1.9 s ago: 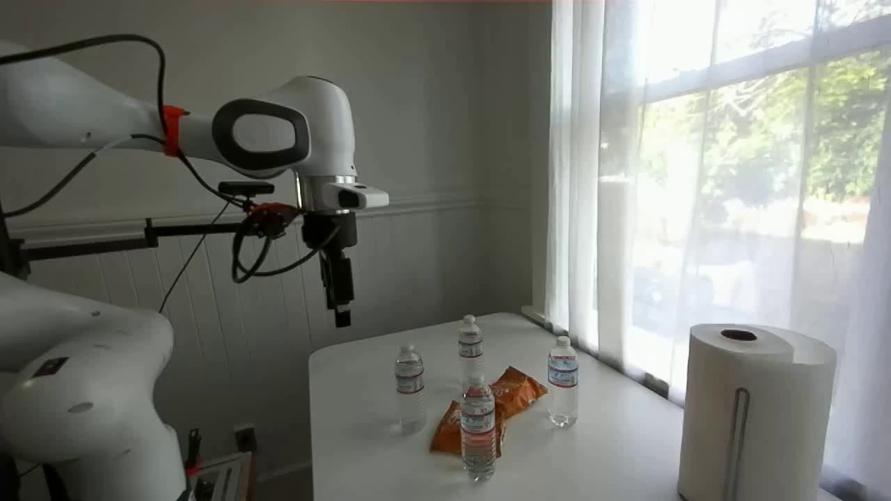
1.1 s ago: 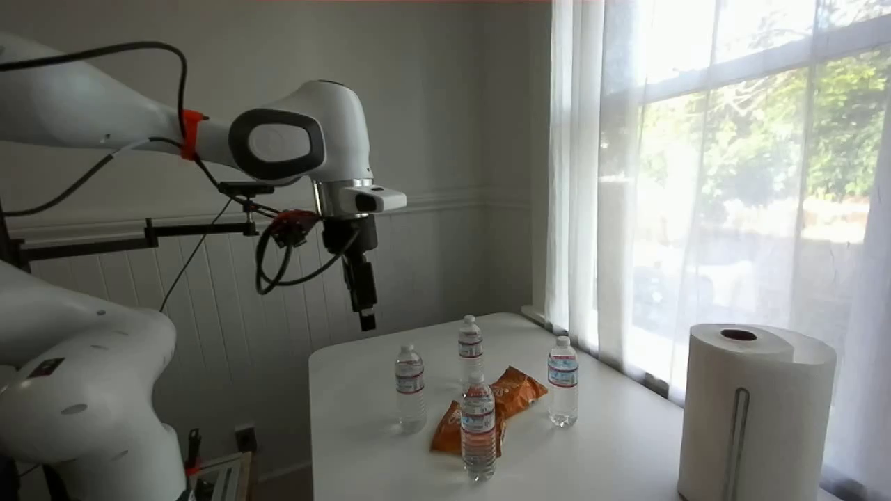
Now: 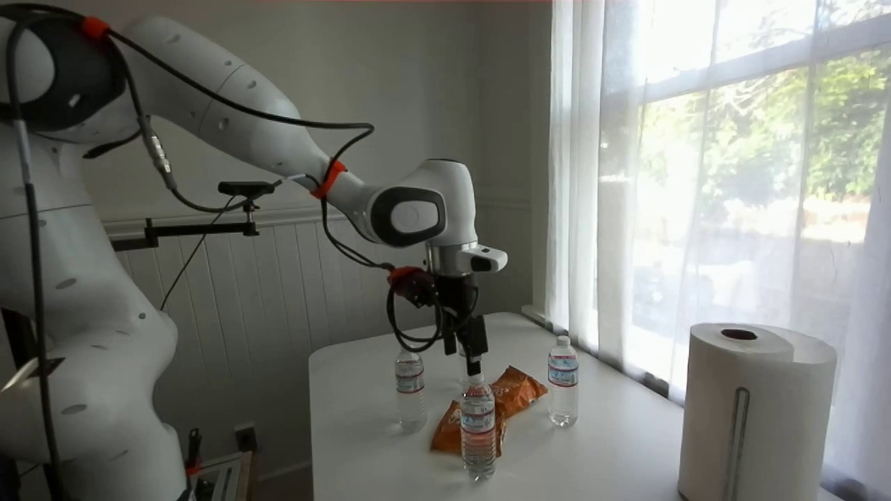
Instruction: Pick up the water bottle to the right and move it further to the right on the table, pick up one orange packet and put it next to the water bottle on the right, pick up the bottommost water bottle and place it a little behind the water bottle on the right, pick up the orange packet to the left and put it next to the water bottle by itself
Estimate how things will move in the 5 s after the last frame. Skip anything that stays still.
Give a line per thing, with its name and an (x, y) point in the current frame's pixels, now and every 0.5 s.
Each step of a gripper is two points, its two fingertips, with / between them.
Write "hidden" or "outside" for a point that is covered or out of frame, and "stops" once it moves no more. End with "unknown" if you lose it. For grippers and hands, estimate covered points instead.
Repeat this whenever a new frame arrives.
clear water bottle: (477, 429) (477, 428) (479, 426) (489, 426) (519, 415) (522, 425) (571, 454) (616, 472) (630, 485) stops
gripper: (474, 373)/(452, 355) (482, 386)/(464, 370) (482, 384)/(474, 377) (492, 384)/(484, 377) (519, 366)/(511, 359) (522, 374)/(514, 366) (574, 407)/(565, 396) (622, 436)/(611, 422) (640, 472)/(629, 456) (663, 471)/(637, 437) (602, 419)/(583, 384)

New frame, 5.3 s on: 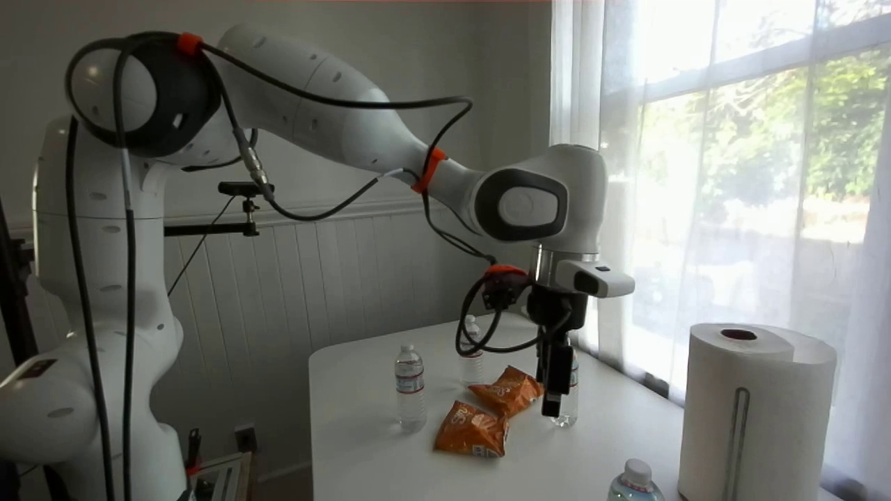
orange snack packet: (471, 430) (471, 430) (471, 430) (471, 430) (471, 430) (472, 429) (481, 431) (508, 452) (539, 478) (551, 485) (554, 487)
gripper: (550, 416)/(544, 386) (535, 421)/(531, 391) (482, 429)/(484, 399) (457, 428)/(462, 399) (454, 434)/(461, 408) (460, 431)/(462, 421) (468, 426)/(468, 426) (492, 447)/(492, 447) (523, 476)/(522, 476) (533, 492)/(533, 491) (534, 495)/(534, 494)

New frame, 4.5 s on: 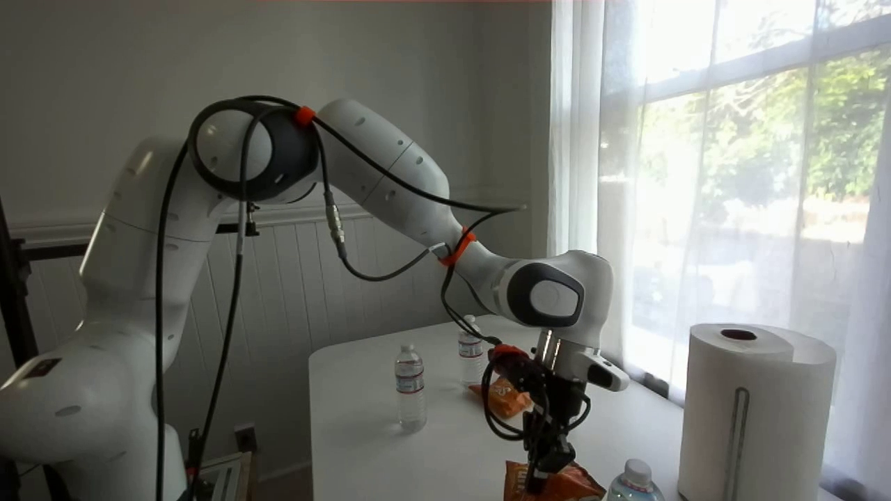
gripper: (533, 492)/(533, 491) (535, 495)/(535, 495) (552, 499)/(552, 499) outside/(552, 495) (578, 481)/(545, 456) (545, 428)/(514, 404) (491, 386)/(467, 367) (453, 356)/(430, 339) (431, 350)/(406, 334) (422, 356)/(394, 340) (419, 360)/(397, 350)

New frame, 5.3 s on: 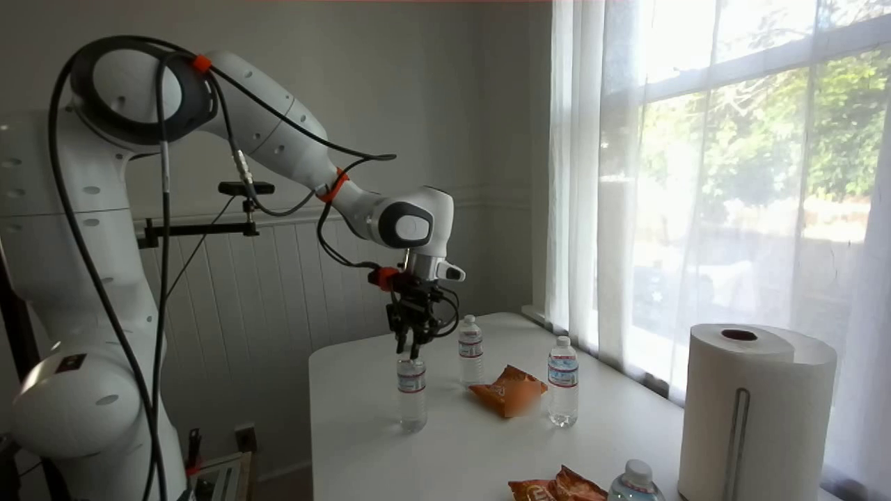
clear water bottle: (411, 388) (412, 388) (422, 402) (432, 416) (443, 430) (449, 453) (455, 476) (459, 493) hidden hidden hidden
gripper: (414, 358)/(402, 353) (415, 357)/(403, 353) (423, 361)/(411, 356) (440, 378)/(428, 371) (446, 391)/(435, 383) (448, 411)/(436, 402) (455, 454)/(444, 441) outside/(449, 484) outside outside outside

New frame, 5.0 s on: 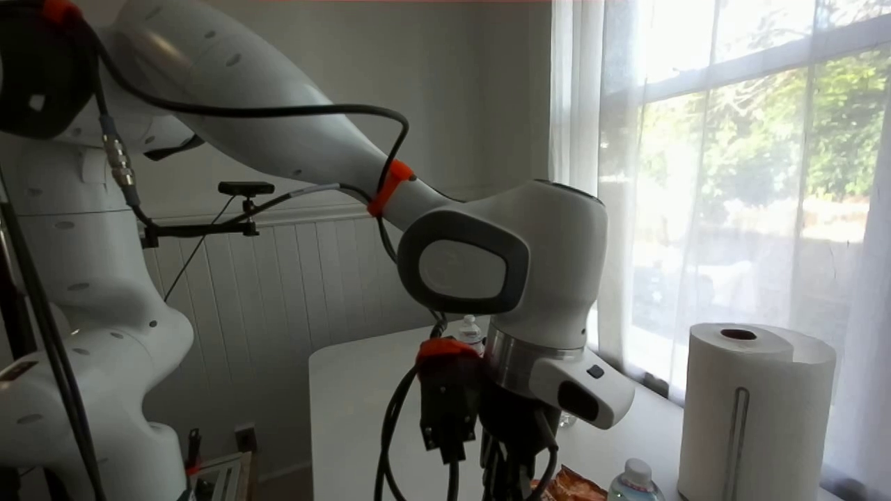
gripper: outside outside/(497, 496) outside/(501, 448) (502, 412)/(493, 380) (492, 391)/(491, 365) (504, 402)/(499, 376) (505, 409)/(493, 384) (509, 410)/(489, 387) (512, 403)/(492, 387) (513, 405)/(491, 389) (509, 406)/(493, 395)

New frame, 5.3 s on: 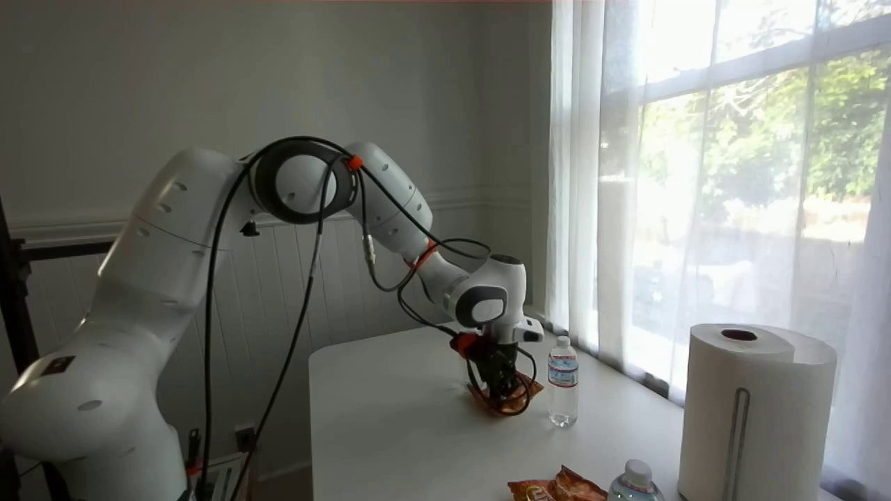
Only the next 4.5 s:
orange snack packet: (504, 394) (492, 400) (479, 407) (470, 414) (469, 416) (454, 431) (463, 459) (457, 483) (444, 495) hidden
gripper: (500, 405)/(494, 401) (490, 403)/(490, 402) (469, 410)/(469, 409) (456, 417)/(456, 417) (456, 418)/(455, 418) (439, 433)/(438, 433) (443, 462)/(443, 461) outside outside outside

